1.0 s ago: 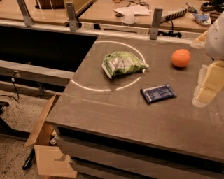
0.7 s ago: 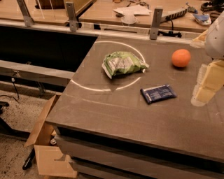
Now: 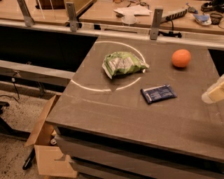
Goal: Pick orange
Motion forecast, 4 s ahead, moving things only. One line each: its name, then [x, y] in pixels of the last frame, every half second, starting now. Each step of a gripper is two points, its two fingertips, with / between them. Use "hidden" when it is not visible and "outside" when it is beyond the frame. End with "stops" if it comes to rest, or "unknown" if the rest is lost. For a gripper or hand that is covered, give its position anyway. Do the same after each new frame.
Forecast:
orange: [181, 58] [181, 58] [181, 58] [181, 58] [181, 58] [181, 58] [181, 58] [181, 53] [180, 43]
robot gripper: [205, 99]/[223, 51] [201, 89]/[223, 49] [197, 79]/[223, 47] [191, 74]/[220, 45] [184, 74]/[210, 49] [179, 72]/[201, 50] [172, 66]/[187, 52] [172, 59]/[177, 50] [171, 50]/[176, 41]

